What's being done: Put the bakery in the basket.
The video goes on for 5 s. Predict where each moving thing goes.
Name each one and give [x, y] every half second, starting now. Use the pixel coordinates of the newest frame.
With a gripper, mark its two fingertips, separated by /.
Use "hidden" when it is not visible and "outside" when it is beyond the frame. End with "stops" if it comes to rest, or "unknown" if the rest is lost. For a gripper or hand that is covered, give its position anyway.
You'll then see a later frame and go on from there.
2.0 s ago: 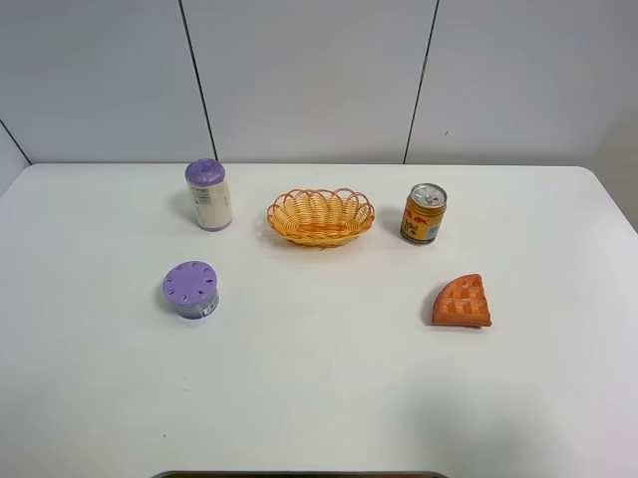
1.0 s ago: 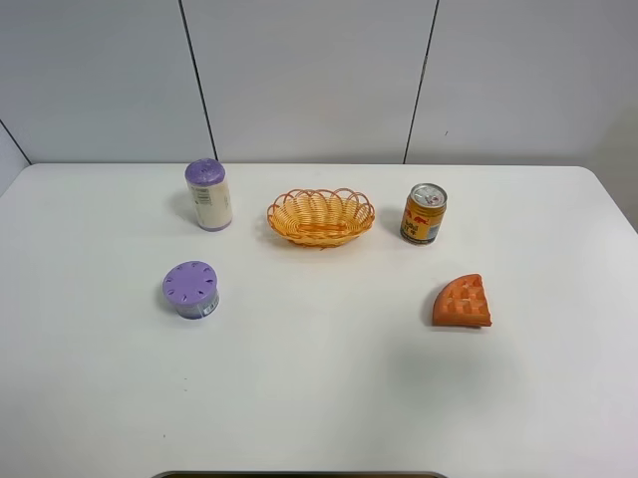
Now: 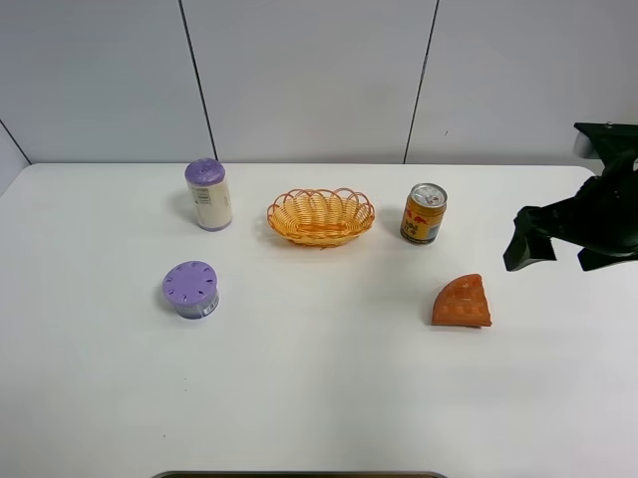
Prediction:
orange waffle wedge: [463, 303] [463, 303] [463, 303] [463, 303] [463, 303] [463, 303] [463, 303] [464, 302] [464, 301] [455, 259] [422, 189]
black robot gripper: [508, 269]/[584, 269] [478, 276]/[553, 278] [448, 283]/[521, 287] [430, 290]/[503, 295] [430, 297]/[501, 302] [429, 305]/[500, 309] [429, 309]/[494, 312] [432, 311]/[490, 312] [433, 310]/[487, 310] [423, 266]/[480, 265] [390, 195]/[449, 194]

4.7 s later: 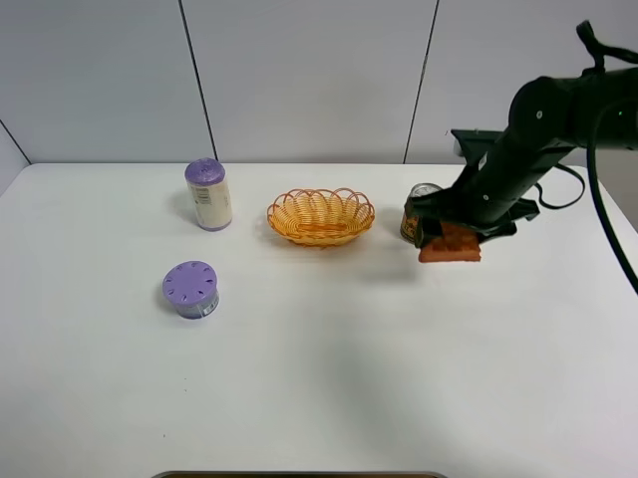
orange waffle wedge: [451, 240] [401, 154] [372, 178] [343, 203] [328, 215] stops
black robot gripper: [419, 247]/[477, 245] [369, 159]/[428, 158] [344, 183]/[398, 180] [318, 208]/[368, 203] [306, 210]/[359, 203] [309, 190]/[373, 181] [365, 137]/[447, 123] [456, 160]/[532, 153] [516, 232]/[570, 234] outside outside

